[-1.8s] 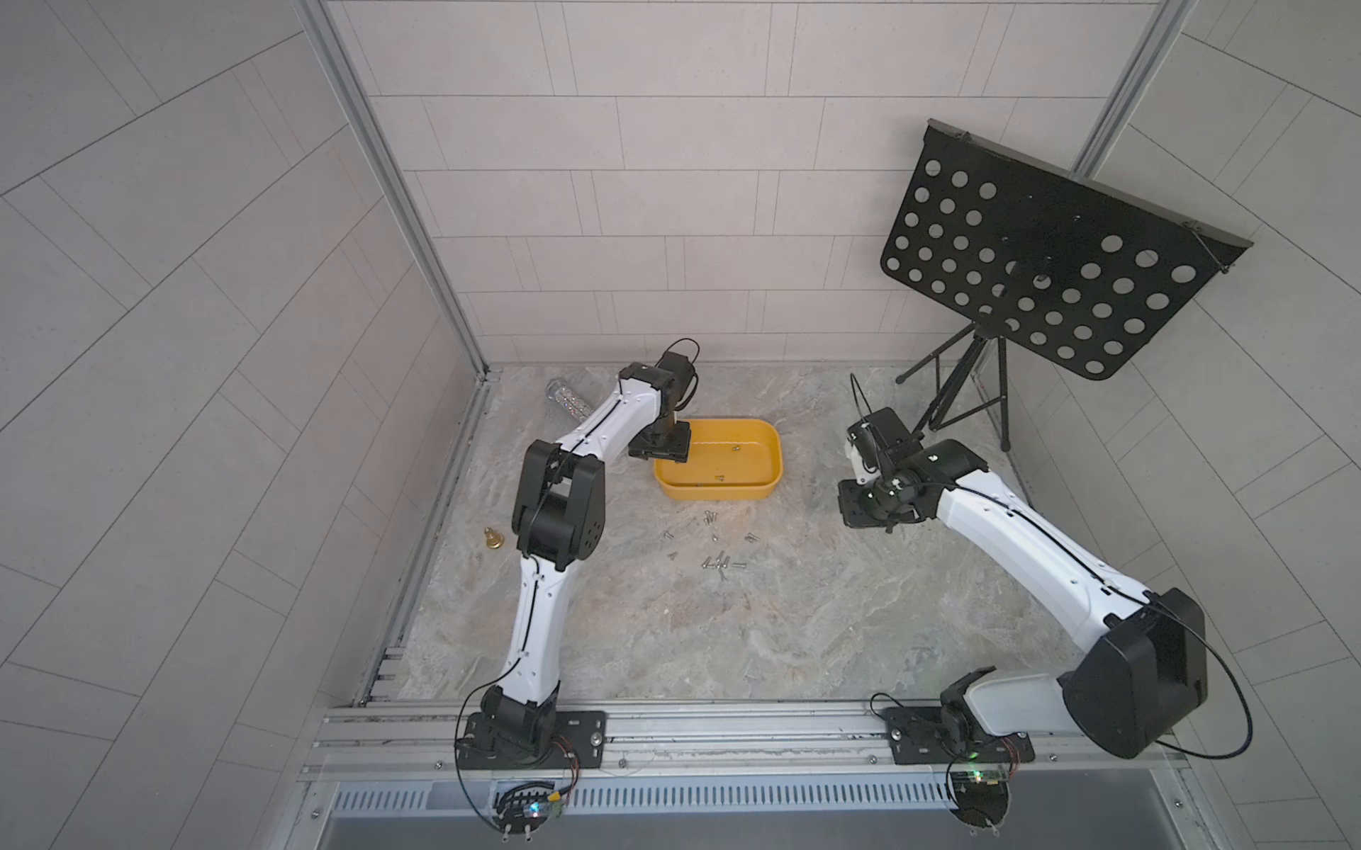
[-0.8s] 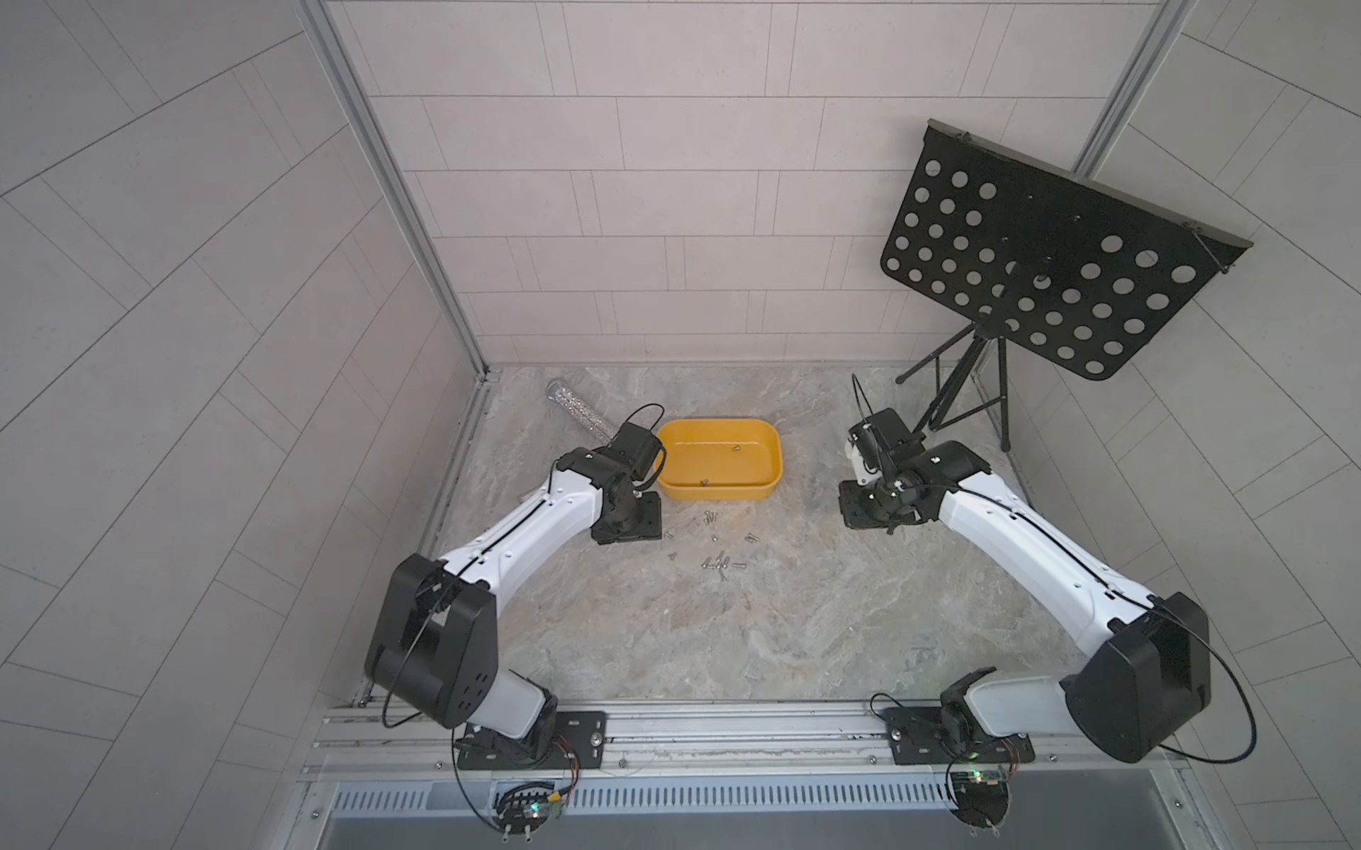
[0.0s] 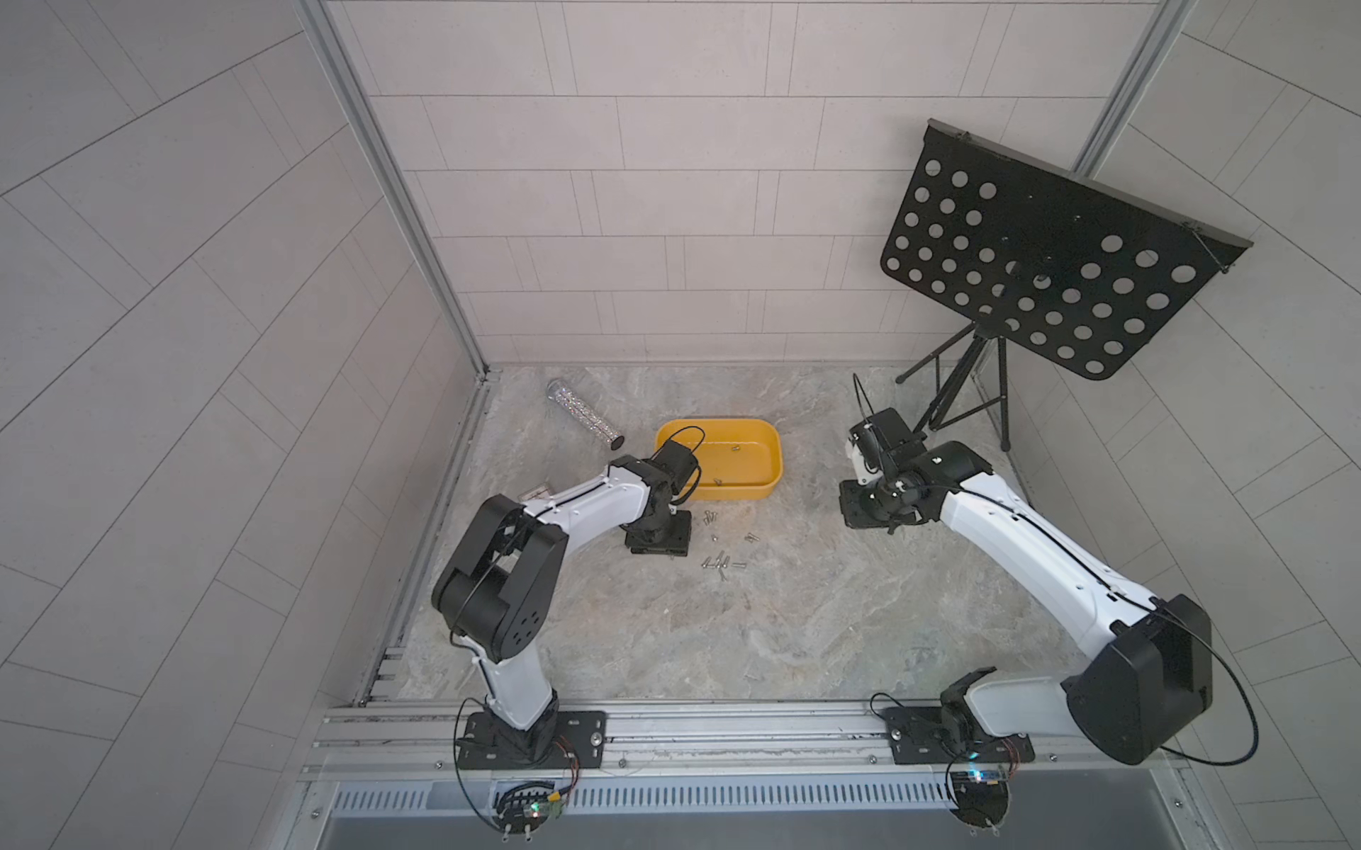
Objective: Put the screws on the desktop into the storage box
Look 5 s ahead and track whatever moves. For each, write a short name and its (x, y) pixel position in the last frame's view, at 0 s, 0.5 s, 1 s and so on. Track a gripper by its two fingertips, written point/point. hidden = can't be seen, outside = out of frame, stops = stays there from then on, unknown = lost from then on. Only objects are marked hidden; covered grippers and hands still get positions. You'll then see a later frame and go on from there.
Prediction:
left gripper: (653, 544)/(668, 546) (659, 550)/(674, 552) (663, 552)/(676, 555) (670, 552)/(674, 555) (668, 524)/(672, 526) (700, 478)/(704, 480) (706, 452)/(711, 453) (699, 452)/(712, 454) (695, 446)/(708, 448) (627, 436)/(642, 438) (561, 491)/(576, 491)
right gripper: (853, 516)/(868, 514) (853, 516)/(868, 514) (853, 516)/(868, 514) (853, 518)/(868, 516) (853, 518)/(868, 516) (853, 518)/(868, 516) (853, 518)/(868, 516) (853, 518)/(868, 516) (853, 518)/(868, 516) (806, 538)/(819, 531) (774, 550)/(785, 542)

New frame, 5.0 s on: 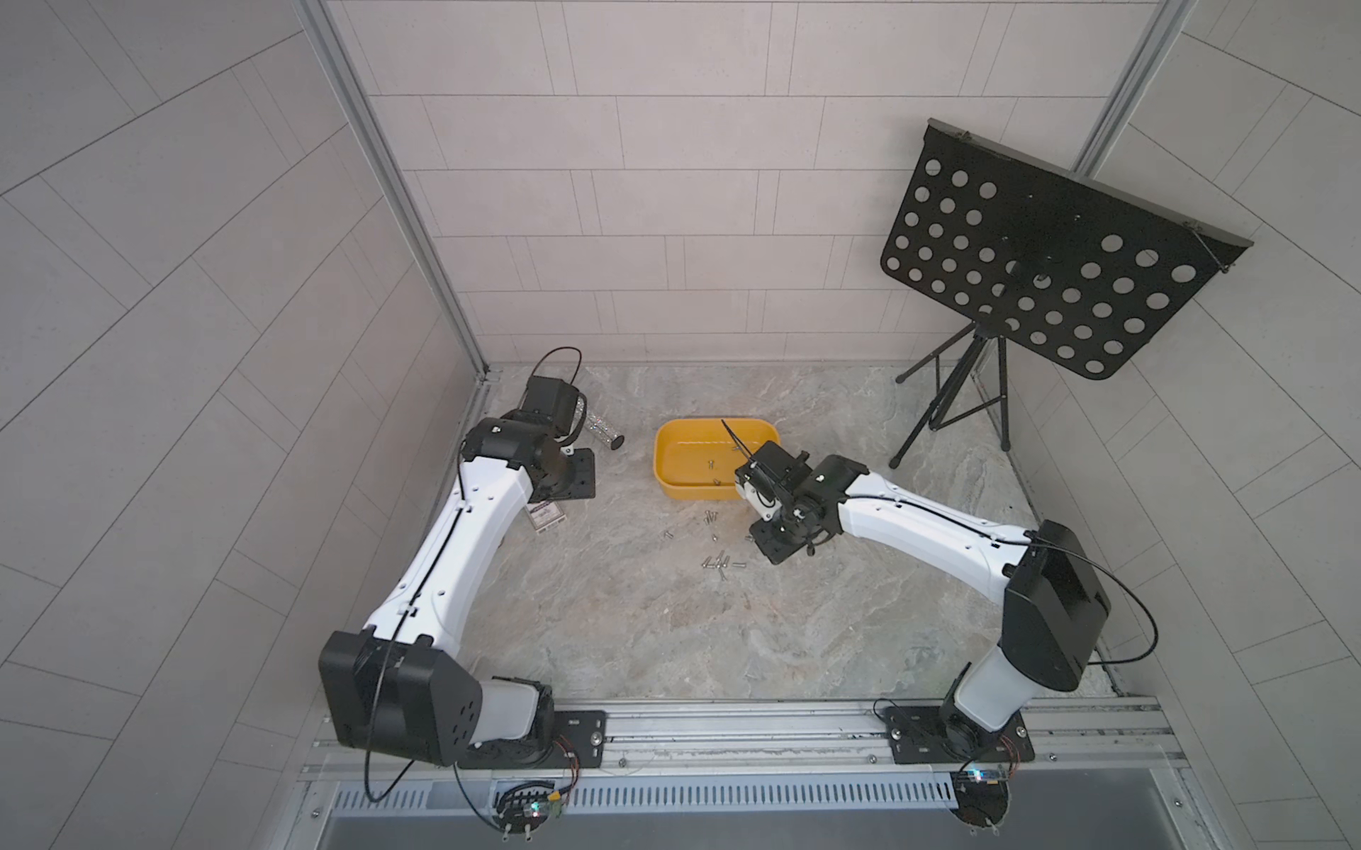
right gripper: (774, 550)/(785, 542) (742, 563)/(752, 555) (736, 565)/(746, 557) (736, 565)/(746, 557) (737, 564)/(744, 559) (738, 562)/(743, 560) (746, 546)/(750, 544) (739, 484)/(743, 481) (721, 447)/(725, 444) (710, 448)/(715, 446) (706, 452)/(717, 446)

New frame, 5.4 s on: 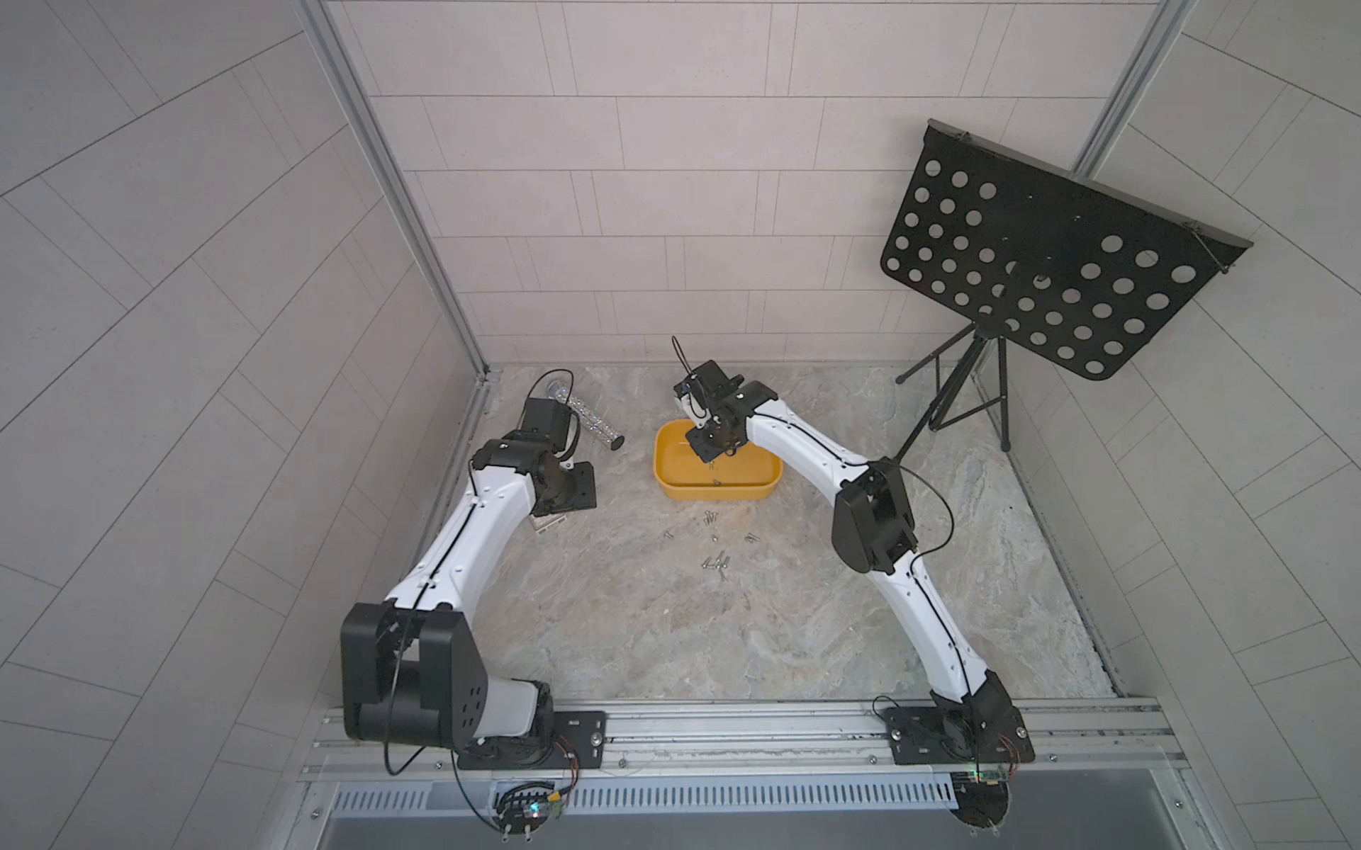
left gripper: (561, 501)/(576, 501) (561, 501)/(576, 501) (566, 506)/(581, 506) (612, 523)/(627, 523) (642, 527)/(657, 529) (655, 527)/(670, 529) (657, 529)/(672, 531) (660, 530)/(671, 531) (663, 531)/(670, 531) (666, 531)/(670, 531) (655, 524)/(659, 524)
right gripper: (706, 450)/(717, 444) (738, 459)/(749, 453) (770, 516)/(780, 508) (821, 506)/(834, 499) (844, 508)/(857, 501) stops

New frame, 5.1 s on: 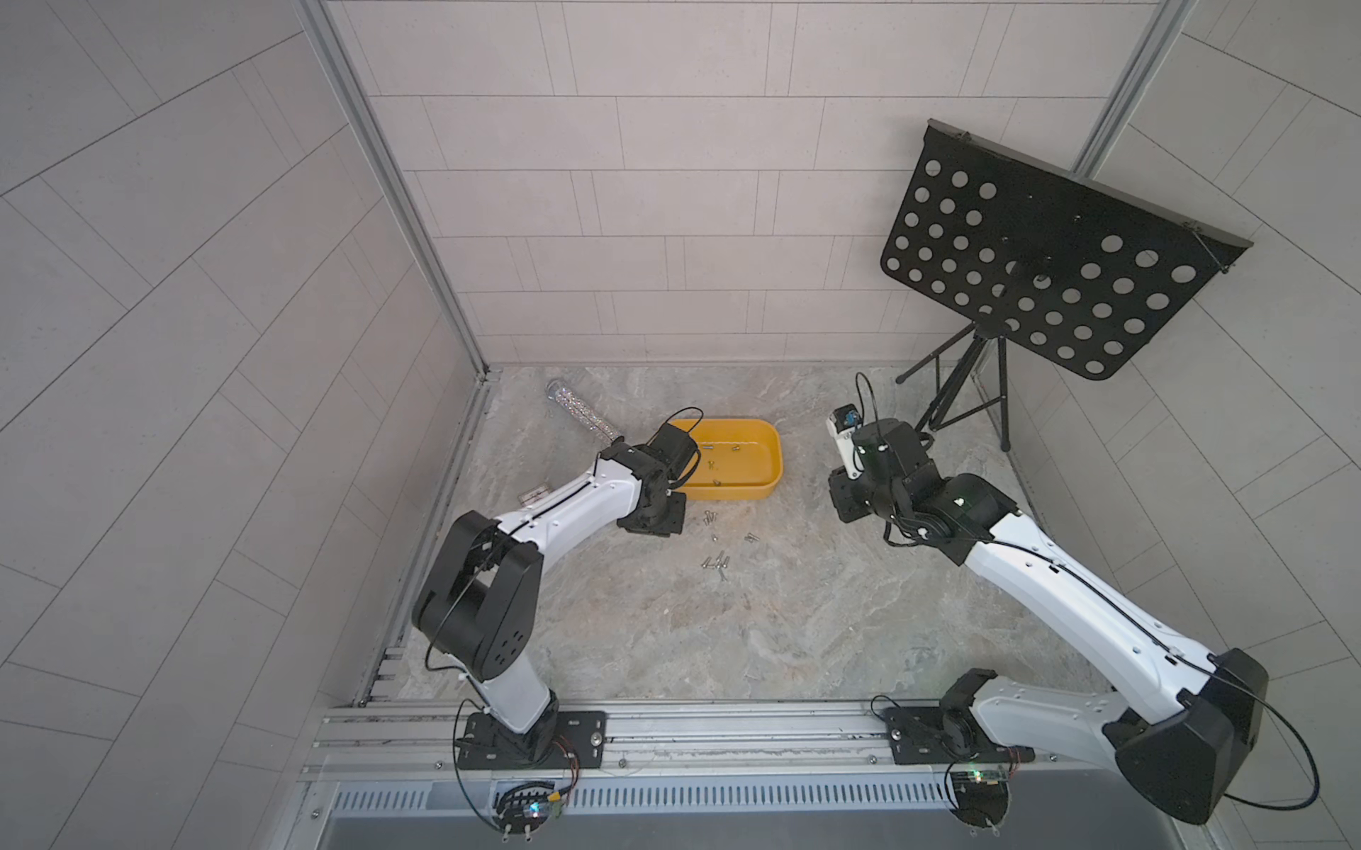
left gripper: (653, 523)/(657, 523) (674, 472)/(678, 472) (681, 462)/(685, 462) (682, 454)/(691, 455) (672, 442)/(687, 444) (657, 416)/(672, 419) (583, 480)/(598, 480) (559, 512)/(574, 512) stops
right gripper: (844, 508)/(857, 501) (844, 508)/(857, 501) (843, 509)/(856, 503) (842, 510)/(855, 504) (842, 510)/(854, 504) (840, 510)/(853, 504) (819, 533)/(831, 529) (776, 569)/(789, 563) (734, 582)/(746, 576) (728, 581)/(740, 576) (723, 581)/(733, 576)

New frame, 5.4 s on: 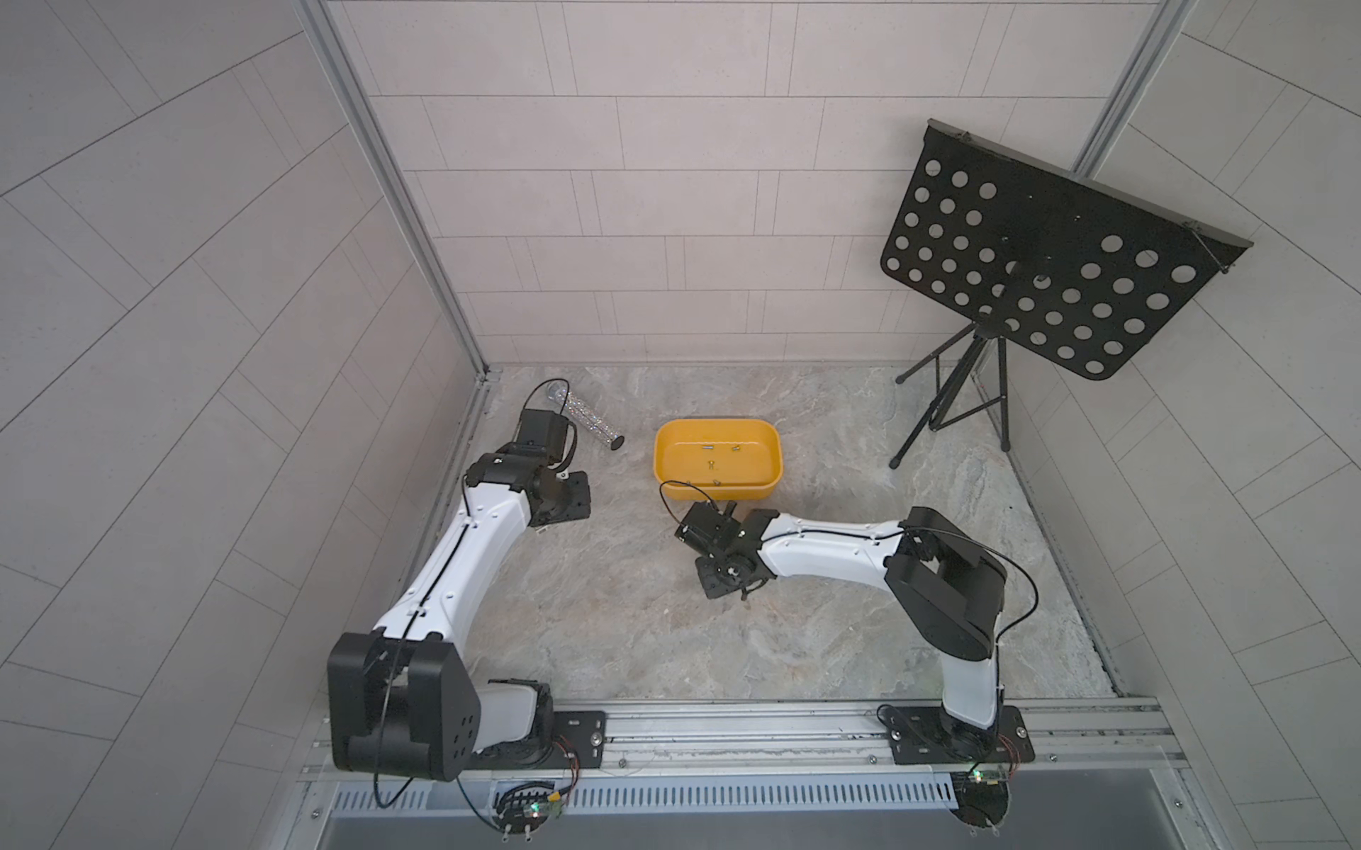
right gripper: (719, 580)/(727, 576) (721, 580)/(727, 576) (731, 568)/(742, 562) (734, 558)/(747, 552) (720, 569)/(733, 562) (715, 570)/(728, 564) (716, 568)/(725, 563) (717, 564)/(722, 562) (723, 557)/(727, 555) (736, 528)/(740, 526) (740, 455)/(744, 453)

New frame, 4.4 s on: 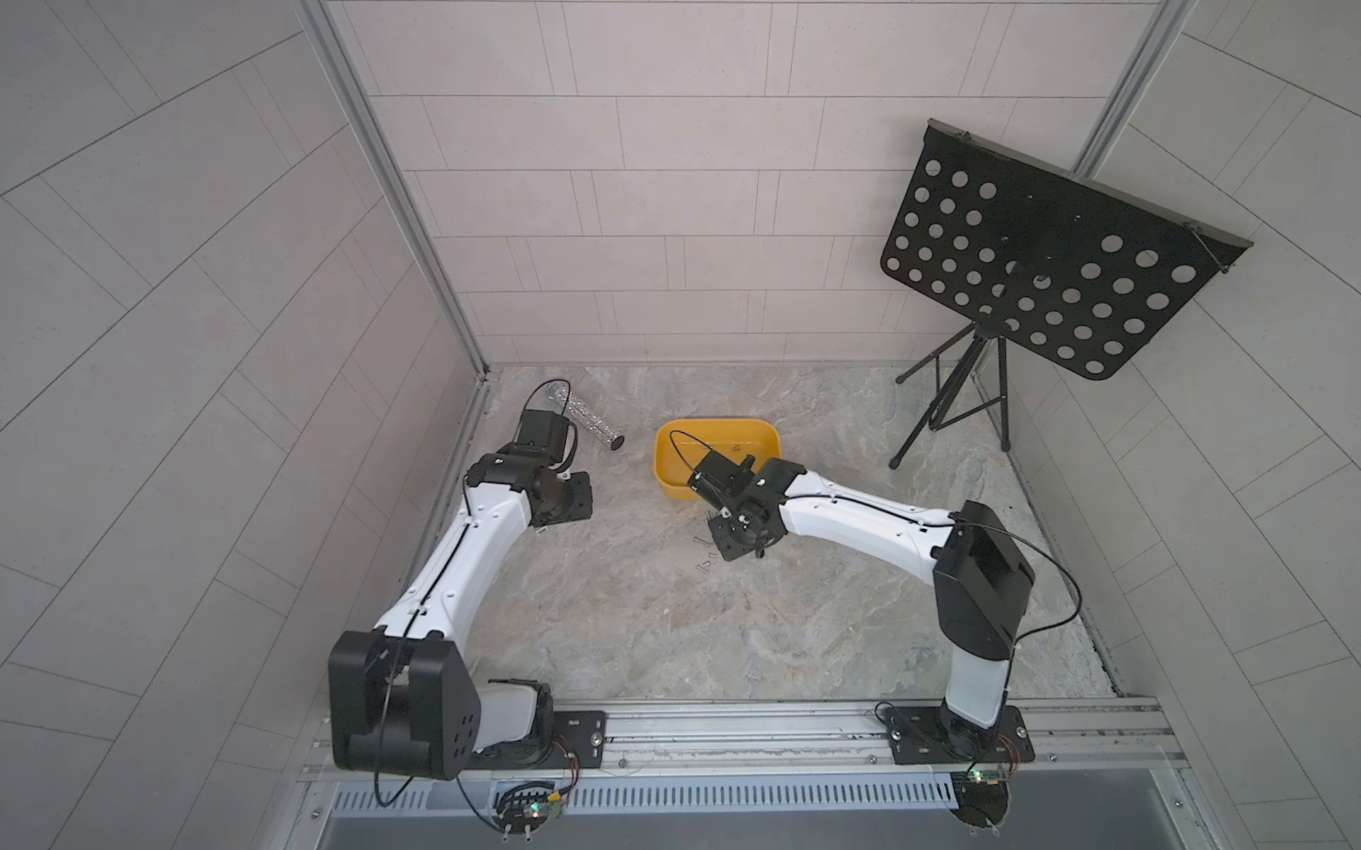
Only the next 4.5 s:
left gripper: (557, 512)/(572, 512) (557, 512)/(572, 512) (559, 512)/(574, 512) (559, 512)/(574, 512) (566, 516)/(581, 516) (614, 534)/(629, 535) (658, 549)/(673, 551) (677, 554)/(692, 556) (685, 557)/(700, 559) (690, 560)/(705, 562)
right gripper: (734, 546)/(738, 544) (743, 461)/(748, 459) (726, 453)/(731, 451) (720, 454)/(732, 450) (749, 443)/(764, 440) (817, 472)/(832, 471) (870, 496)/(885, 496) stops

